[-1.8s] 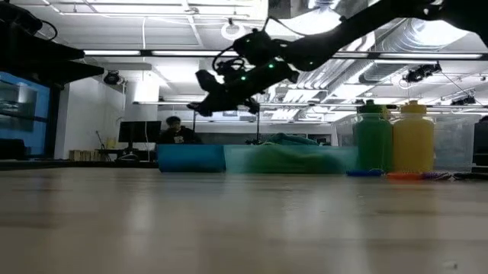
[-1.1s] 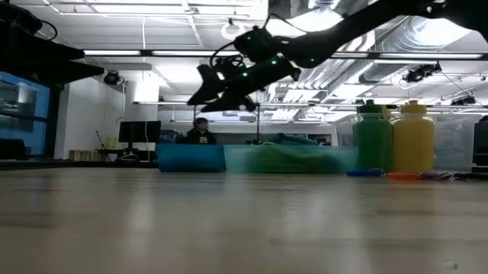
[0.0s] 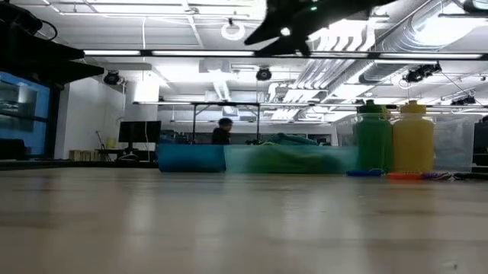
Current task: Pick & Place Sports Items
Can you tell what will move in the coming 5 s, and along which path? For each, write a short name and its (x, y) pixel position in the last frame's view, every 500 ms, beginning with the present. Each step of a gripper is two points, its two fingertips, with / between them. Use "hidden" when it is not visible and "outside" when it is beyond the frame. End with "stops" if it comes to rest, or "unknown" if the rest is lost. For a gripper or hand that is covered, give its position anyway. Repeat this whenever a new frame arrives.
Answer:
orange coil wristband: (404, 176) (404, 176) (405, 176) (406, 176) (406, 177) (407, 164) (394, 136) (327, 62) (284, 52) (249, 75) (214, 98)
right gripper: (244, 43)/(255, 55) (330, 72)/(341, 82) (374, 104)/(385, 112) (392, 139)/(399, 144) (410, 174)/(413, 177) (402, 165)/(405, 167) (380, 137)/(383, 139) (310, 54)/(312, 56) (270, 40)/(272, 42) (236, 65)/(238, 67) (202, 90)/(204, 92)

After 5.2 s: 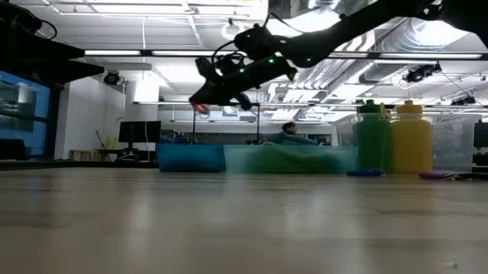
purple coil wristband: (435, 176) (435, 176) (435, 176) (435, 176) (435, 176) (435, 176) (435, 176) (435, 176) (435, 176) (426, 168) (407, 149)
right gripper: (188, 100)/(191, 102) (184, 100)/(194, 107) (204, 86)/(217, 94) (231, 72)/(243, 82) (300, 74)/(310, 83) (386, 104)/(395, 105) (423, 129)/(456, 127) (440, 157)/(481, 158) (437, 175)/(470, 177) (427, 168)/(444, 170) (401, 145)/(413, 148)

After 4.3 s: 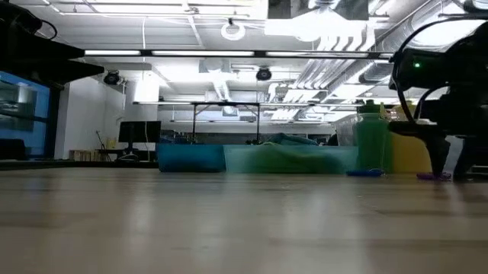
purple coil wristband: (434, 176) (415, 157) (396, 137) (377, 118) (321, 100) (265, 82) (209, 65) (194, 96) (198, 98) stops
right gripper: (437, 177)/(457, 179) (411, 154)/(426, 157) (386, 132)/(395, 135) (360, 110)/(364, 113) (307, 92)/(310, 94) (254, 74)/(257, 76) (201, 56)/(204, 58) (187, 87)/(188, 89) (186, 85)/(191, 91) stops

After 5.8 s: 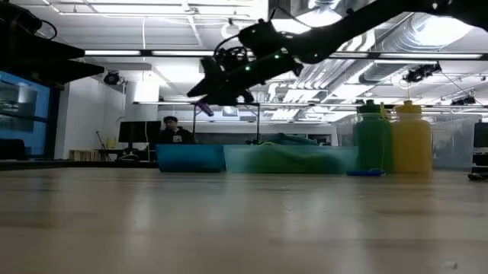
purple coil wristband: (204, 109) (202, 134) (205, 132) (208, 130) (213, 135) (215, 138) (211, 142) (198, 137) (149, 164) (120, 171) (117, 173)
left gripper: (85, 54)/(104, 71) (85, 54)/(104, 71) (85, 54)/(104, 71) (85, 54)/(104, 71) (85, 54)/(104, 71) (85, 54)/(104, 71) (85, 54)/(104, 71) (85, 54)/(104, 71) (85, 54)/(104, 71) (85, 54)/(104, 71) (86, 42)/(106, 62)
right gripper: (187, 95)/(194, 104) (184, 123)/(194, 127) (186, 120)/(196, 126) (188, 117)/(199, 124) (190, 120)/(204, 129) (191, 122)/(207, 132) (185, 124)/(202, 135) (175, 116)/(194, 127) (162, 100)/(177, 115) (160, 78)/(171, 91) (177, 60)/(186, 72)

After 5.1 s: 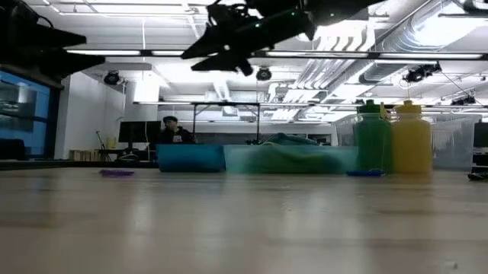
purple coil wristband: (117, 173) (117, 173) (117, 173) (117, 173) (117, 173) (117, 173) (120, 163) (127, 139) (134, 115) hidden hidden
left gripper: (87, 40)/(106, 59) (83, 5)/(104, 39) (91, 8)/(104, 42) (119, 34)/(125, 57) (117, 100)/(120, 117) (117, 145)/(123, 151) (122, 162)/(129, 161) (134, 138)/(139, 136) (146, 114)/(149, 112) (165, 115)/(164, 115) (186, 122)/(181, 124)
right gripper: (181, 57)/(191, 68) (201, 54)/(213, 63) (199, 56)/(211, 65) (229, 49)/(236, 60) (245, 34)/(250, 47) (246, 32)/(251, 45) (249, 30)/(253, 42) (253, 25)/(257, 37) (258, 21)/(262, 33) stops

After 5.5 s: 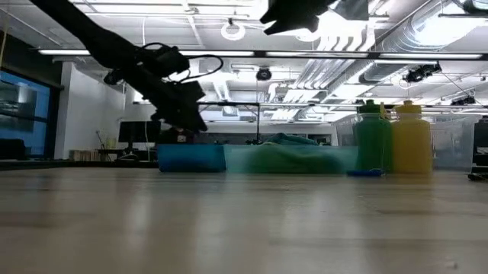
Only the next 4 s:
left gripper: (207, 129)/(198, 133) (210, 86)/(201, 96) (179, 35)/(180, 51) (121, 37)/(133, 55) (89, 57)/(106, 73) (85, 71)/(99, 86) stops
right gripper: (260, 21)/(265, 32) (260, 21)/(264, 32) (255, 16)/(260, 28) (251, 9)/(256, 24) (279, 25)/(284, 37) (334, 56)/(339, 63) (342, 80)/(356, 84) (350, 103)/(373, 104) (364, 129)/(386, 130)

